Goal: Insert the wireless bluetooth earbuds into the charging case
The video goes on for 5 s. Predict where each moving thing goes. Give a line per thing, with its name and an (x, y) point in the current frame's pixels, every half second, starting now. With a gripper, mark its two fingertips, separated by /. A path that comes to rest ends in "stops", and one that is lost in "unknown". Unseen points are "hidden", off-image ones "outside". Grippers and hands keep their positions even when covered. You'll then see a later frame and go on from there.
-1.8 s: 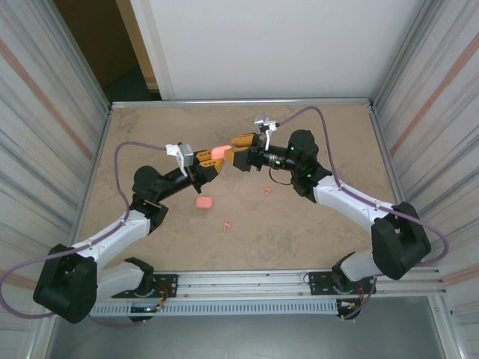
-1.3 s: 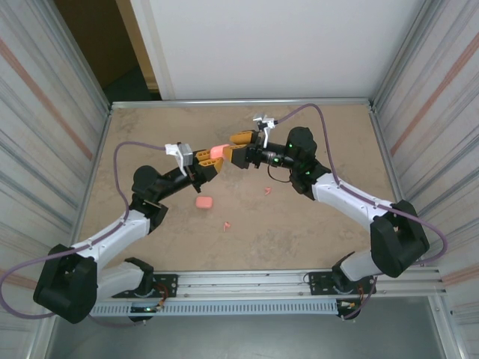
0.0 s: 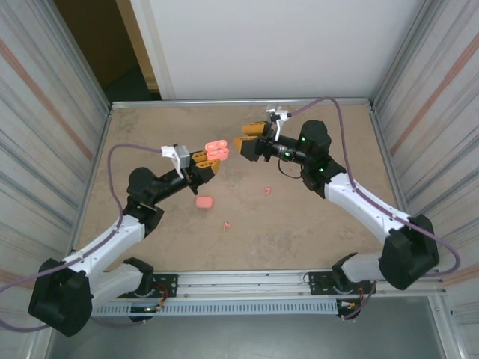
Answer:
pink charging case: (217, 150) (212, 151) (206, 152) (204, 152) stops
robot's left gripper: (216, 157)/(219, 161) (208, 158)/(211, 162) (205, 158)/(208, 162) (204, 158)/(207, 163) stops
robot's right gripper: (235, 139)/(243, 129) (243, 166)/(253, 157) (239, 198)/(248, 191) (233, 212)/(240, 206) (224, 217)/(231, 212) (222, 225)/(228, 220) (221, 228)/(227, 223) (222, 230)/(227, 225) (223, 230)/(228, 225) (226, 230)/(231, 224) (223, 227)/(228, 221)

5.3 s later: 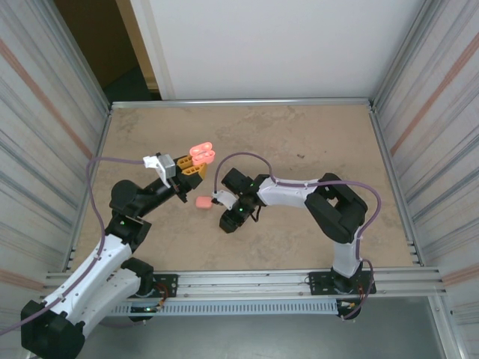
pink charging case: (202, 154) (202, 155) (203, 156) (203, 158) (204, 163) (209, 164) (214, 165) stops
pink earbud: hidden hidden (228, 227) (233, 211) (235, 189) (232, 174) (227, 161) (218, 160) (213, 162) stops
robot's left gripper: (202, 160)/(205, 165) (202, 161)/(206, 165) (202, 161)/(205, 166) (202, 163)/(205, 167) (203, 169)/(206, 173) (206, 169)/(209, 172) (213, 171)/(216, 175) stops
robot's right gripper: (224, 229)/(229, 222) (225, 228)/(228, 224) (226, 226)/(228, 224) (232, 210)/(234, 208) (237, 188)/(239, 186) (240, 172)/(242, 169) (233, 156)/(235, 153) (218, 161)/(221, 158) (216, 163)/(218, 160) stops

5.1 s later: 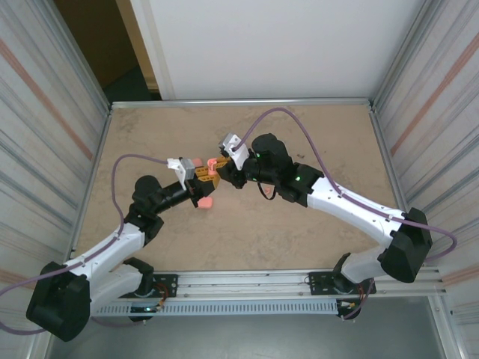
pink charging case: (217, 167) (217, 167) (216, 166) (214, 163) (212, 161) (210, 161) (209, 161) stops
pink earbud: (212, 165) (212, 167) (211, 167) (210, 165) (207, 163) (206, 163) (205, 164) stops
robot's left gripper: (217, 172)/(219, 176) (217, 173)/(219, 177) (216, 172)/(218, 176) (213, 169)/(216, 173) (211, 167)/(214, 171) (209, 166)/(212, 171) (207, 167)/(210, 172) stops
robot's right gripper: (215, 166)/(218, 162) (214, 168)/(218, 162) (215, 168)/(224, 154) (232, 169)/(250, 149) (251, 164)/(273, 150) (263, 160)/(286, 153) (270, 161)/(293, 162) (268, 169)/(287, 170) (264, 173)/(279, 174) (264, 181)/(273, 182) (265, 186)/(273, 187)

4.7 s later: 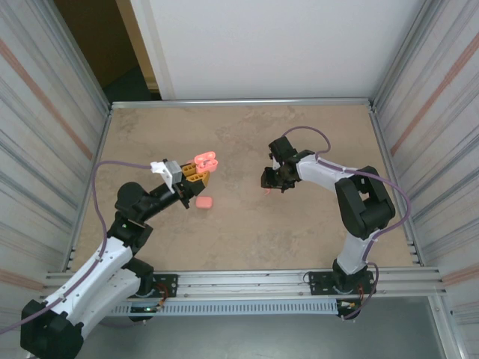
pink charging case: (206, 162) (206, 162) (206, 162) (206, 163) (209, 162) (213, 161) (217, 162) (220, 162) (223, 162) stops
pink earbud: (202, 165) (202, 165) (202, 165) (202, 166) (204, 165) (209, 163) (213, 163) (215, 163) (217, 162) stops
pink earbud: (267, 191) (267, 191) (267, 191) (267, 191) hidden hidden (254, 156) (252, 151) (246, 150) (237, 156) (232, 158)
robot's left gripper: (205, 168)/(208, 173) (205, 169)/(208, 173) (205, 169)/(208, 173) (206, 169)/(209, 173) (207, 169)/(210, 173) (213, 167)/(215, 171) (216, 168)/(218, 172) (219, 168)/(221, 172) (221, 168)/(223, 172) (225, 168)/(226, 172) (225, 168)/(226, 172)
robot's right gripper: (265, 184)/(273, 185) (265, 188)/(272, 188) (264, 188)/(270, 188) (265, 188)/(269, 188) (262, 172)/(265, 172) (260, 162)/(262, 160) (257, 156)/(259, 153) (252, 146)/(254, 143) (248, 146)/(249, 142) (238, 154)/(239, 150) (234, 157)/(235, 153)

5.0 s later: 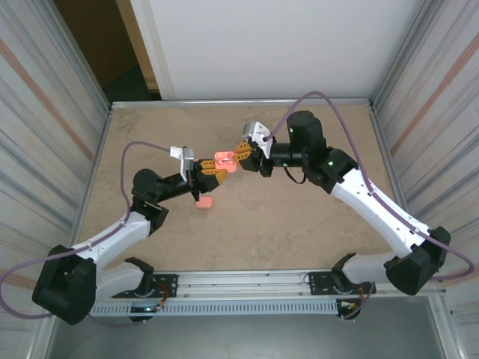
pink charging case: (226, 162) (227, 163) (227, 162) (228, 162) (228, 162) (225, 159) (222, 156) stops
pink earbud: (221, 162) (222, 162) (222, 162) (222, 161) (222, 161) (220, 159) (217, 156) stops
pink earbud: (232, 158) (232, 159) (232, 160) (232, 161) (233, 161) (231, 158) (227, 155) stops
robot's left gripper: (225, 168)/(226, 172) (226, 168)/(227, 173) (226, 168)/(227, 172) (227, 168)/(228, 172) (227, 168)/(228, 172) (225, 164)/(226, 169) (221, 162)/(223, 166) (217, 159)/(219, 164) (220, 161)/(221, 166) stops
robot's right gripper: (234, 157)/(235, 153) (234, 160)/(235, 155) (233, 162)/(234, 156) (231, 166)/(235, 148) (239, 159)/(253, 129) (251, 141)/(267, 127) (250, 142)/(260, 138) (242, 145)/(249, 143) (232, 151)/(236, 147) (228, 156)/(231, 148) (226, 158)/(228, 149)

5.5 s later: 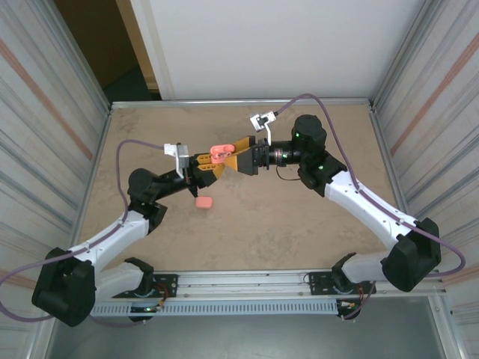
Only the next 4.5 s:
pink charging case: (222, 154) (224, 157) (225, 159) (228, 162) (233, 167) (237, 177) stops
robot's left gripper: (222, 161)/(223, 165) (224, 162)/(225, 167) (224, 163)/(225, 167) (226, 163)/(228, 166) (231, 171)/(234, 172) (236, 181)/(239, 180) (237, 178)/(240, 178) (231, 177)/(240, 176) (225, 165)/(236, 165) (191, 149)/(212, 153)
robot's right gripper: (226, 160)/(228, 150) (229, 163)/(230, 147) (231, 165)/(233, 149) (249, 150)/(261, 143) (267, 151)/(286, 154) (271, 154)/(290, 158) (275, 155)/(294, 160) (281, 156)/(300, 161) (294, 157)/(314, 162) (317, 165)/(342, 171)

